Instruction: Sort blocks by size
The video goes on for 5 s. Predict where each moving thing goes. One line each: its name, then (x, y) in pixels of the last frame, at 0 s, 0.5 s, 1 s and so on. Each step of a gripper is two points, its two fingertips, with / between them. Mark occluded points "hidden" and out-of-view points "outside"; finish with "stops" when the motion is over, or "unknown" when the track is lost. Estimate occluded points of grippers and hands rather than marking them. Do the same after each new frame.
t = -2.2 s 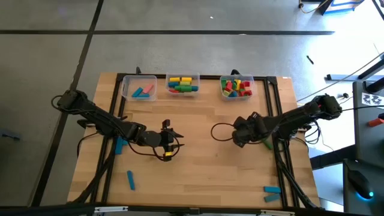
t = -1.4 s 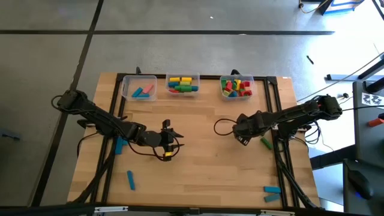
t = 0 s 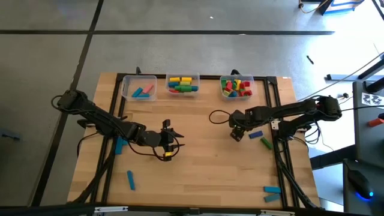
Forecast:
yellow rectangular block: hidden hidden hidden (221, 140) (212, 147) (208, 153) (207, 156) (204, 158) (186, 142) hidden hidden
robot's left gripper: (184, 137)/(185, 144) (184, 138)/(185, 145) (184, 138)/(185, 145) (185, 137)/(185, 145) (190, 139)/(189, 150) (205, 146)/(202, 156) (208, 154)/(205, 161) (207, 157)/(206, 158) (190, 147)/(189, 150) (163, 109)/(163, 111) (146, 90)/(147, 91)
robot's right gripper: (236, 132)/(242, 124) (239, 136)/(243, 129) (237, 133)/(239, 131) (227, 140)/(229, 137) (214, 152)/(214, 149) (210, 157)/(210, 154) (210, 158)/(209, 155) (209, 159)/(208, 154) (216, 161)/(214, 153) (210, 144)/(213, 136) (209, 141)/(213, 134)

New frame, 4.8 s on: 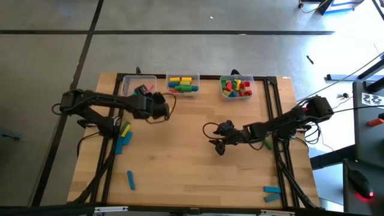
robot's left gripper: (152, 95)/(154, 97) (146, 88)/(148, 90) (145, 88)/(149, 94) (150, 92)/(154, 98) (157, 117)/(159, 124) (155, 128)/(157, 135) (155, 136)/(156, 144) (151, 144)/(152, 151) (137, 142)/(140, 148) (129, 136)/(132, 140) (128, 135)/(128, 135)

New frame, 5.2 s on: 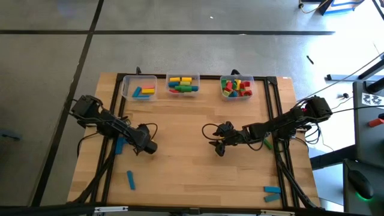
blue rectangular block: (127, 138) (129, 146) (130, 153) (129, 154) (128, 154) (128, 153) hidden hidden hidden hidden hidden
robot's left gripper: (128, 134)/(128, 134) (137, 139)/(137, 139) (139, 142)/(139, 142) (131, 144)/(134, 150) (132, 146)/(135, 154) (135, 149)/(136, 153) (140, 151)/(141, 154) (157, 144)/(157, 148) (173, 119)/(174, 124) (160, 89)/(162, 93) (145, 83)/(148, 86)

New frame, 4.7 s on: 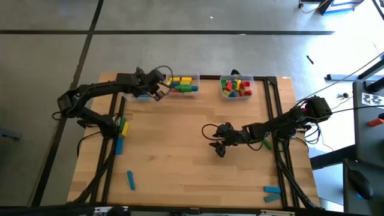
robot's left gripper: (152, 82)/(155, 85) (146, 84)/(149, 87) (144, 84)/(149, 88) (146, 83)/(152, 89) (153, 100)/(157, 108) (162, 129)/(161, 138) (166, 150)/(163, 159) (146, 173)/(141, 182) (133, 180)/(127, 188) (137, 177)/(131, 183) (139, 177)/(138, 179)

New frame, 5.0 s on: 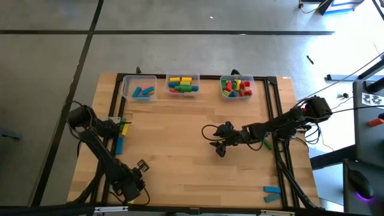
long blue block: hidden hidden (158, 150) hidden hidden hidden hidden hidden hidden (147, 86) (147, 86)
robot's left gripper: (139, 177)/(138, 179) (151, 168)/(150, 170) (161, 137)/(161, 140) (164, 114)/(164, 116) (163, 99)/(164, 100) (162, 86)/(164, 88) (155, 80)/(156, 81) (148, 81)/(151, 84) (148, 91)/(152, 96) (138, 113)/(142, 118) (130, 123)/(132, 125)

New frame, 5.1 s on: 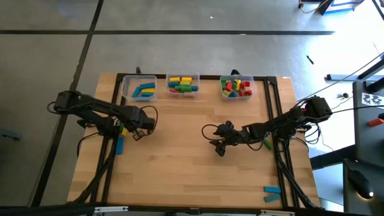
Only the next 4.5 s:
yellow rectangular block: (125, 129) (125, 129) (125, 129) (125, 129) (125, 130) (128, 134) (131, 136) (133, 136) (133, 136) hidden
robot's left gripper: (129, 124)/(130, 125) (125, 127)/(125, 127) (125, 126)/(125, 126) (124, 126)/(124, 126) (121, 126)/(121, 126) (124, 127)/(124, 127) (135, 129)/(135, 129) (138, 127)/(138, 127) (138, 126)/(140, 132) (136, 126)/(139, 133)

